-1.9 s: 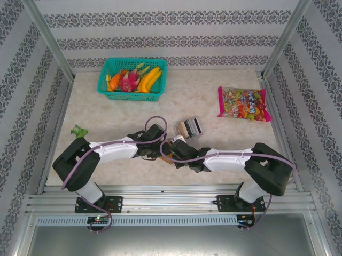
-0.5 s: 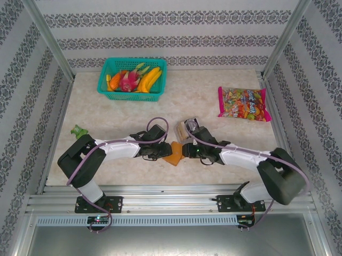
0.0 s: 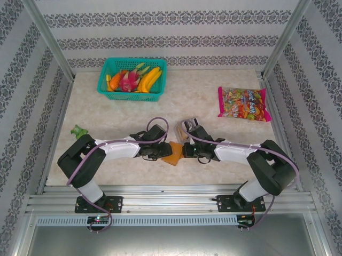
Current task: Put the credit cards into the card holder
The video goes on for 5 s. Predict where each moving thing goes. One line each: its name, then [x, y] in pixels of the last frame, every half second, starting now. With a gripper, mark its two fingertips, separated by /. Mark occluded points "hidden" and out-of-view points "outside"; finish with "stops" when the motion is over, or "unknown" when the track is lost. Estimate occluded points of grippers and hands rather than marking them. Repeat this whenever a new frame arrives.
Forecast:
orange leather card holder: [173, 153] [173, 153] [173, 153] [173, 153] [173, 153] [173, 153] [174, 153] [177, 154] [179, 155] stops
robot's left gripper: [163, 155]/[170, 153] [163, 155]/[170, 153] [163, 155]/[170, 153] [163, 155]/[170, 153] [163, 155]/[170, 153] [163, 155]/[170, 153] [163, 155]/[169, 153] [166, 156]/[172, 154] [171, 160]/[177, 159] stops
robot's right gripper: [184, 152]/[184, 152] [187, 153]/[187, 153] [183, 153]/[187, 153] [182, 151]/[183, 151] [185, 152]/[185, 152] [186, 154]/[186, 154] [176, 149]/[178, 149] [190, 148]/[194, 149] [187, 148]/[194, 150] [181, 147]/[190, 148] [187, 147]/[192, 147]

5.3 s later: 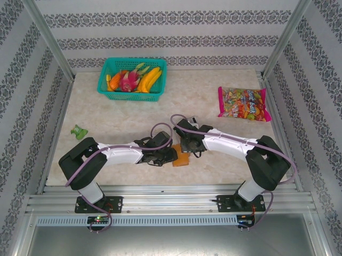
robot's left gripper: [168, 160]/[175, 157] [167, 158]/[174, 155] [167, 157]/[173, 155] [167, 157]/[173, 155] [168, 157]/[173, 155] [168, 157]/[173, 155] [168, 157]/[173, 155] [168, 157]/[173, 155] [171, 155]/[175, 154] stops
robot's right gripper: [189, 147]/[190, 147] [189, 147]/[189, 147] [181, 148]/[181, 148] [179, 151]/[179, 152] [177, 151]/[177, 151] [178, 150]/[181, 151] [183, 151]/[183, 151] [181, 150]/[181, 150] [184, 152]/[184, 152] [188, 149]/[188, 149] [186, 151]/[186, 151]

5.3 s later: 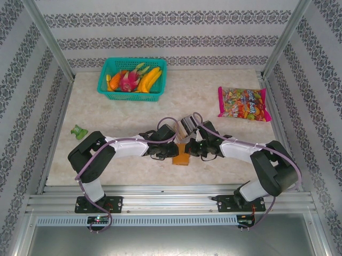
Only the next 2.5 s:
robot's left gripper: [173, 154]/[177, 154] [173, 154]/[177, 154] [173, 154]/[177, 154] [172, 154]/[177, 153] [124, 127]/[141, 123] [90, 130]/[110, 127]
robot's right gripper: [185, 151]/[185, 152] [184, 152]/[184, 152] [183, 152]/[183, 152] [184, 152]/[185, 152] [224, 120]/[241, 122] [226, 117]/[241, 118]

